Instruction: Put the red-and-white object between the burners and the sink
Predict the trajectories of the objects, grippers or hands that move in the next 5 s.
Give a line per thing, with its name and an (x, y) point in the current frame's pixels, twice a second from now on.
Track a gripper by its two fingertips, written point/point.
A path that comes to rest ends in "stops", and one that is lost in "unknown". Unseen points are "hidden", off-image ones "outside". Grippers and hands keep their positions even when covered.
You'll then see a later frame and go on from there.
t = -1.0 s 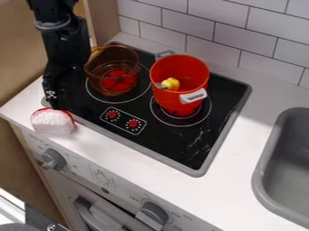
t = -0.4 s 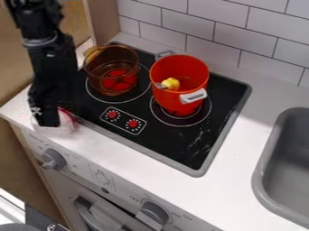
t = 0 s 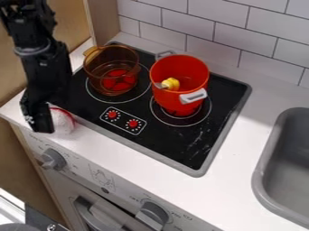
red-and-white toy sushi: (53, 122) (53, 122) (52, 122) (63, 117) (79, 111) (130, 115) (172, 114) (193, 112) (216, 125) (226, 146) (230, 161)
black robot gripper: (46, 132)/(64, 105) (45, 140)/(61, 111) (42, 140)/(54, 116) (50, 133)/(63, 114) (61, 129)/(77, 110) (112, 136)/(125, 115) (160, 138)/(151, 118) (190, 135)/(170, 118) (220, 147)/(197, 132) (235, 171)/(204, 152) (239, 186)/(203, 161)

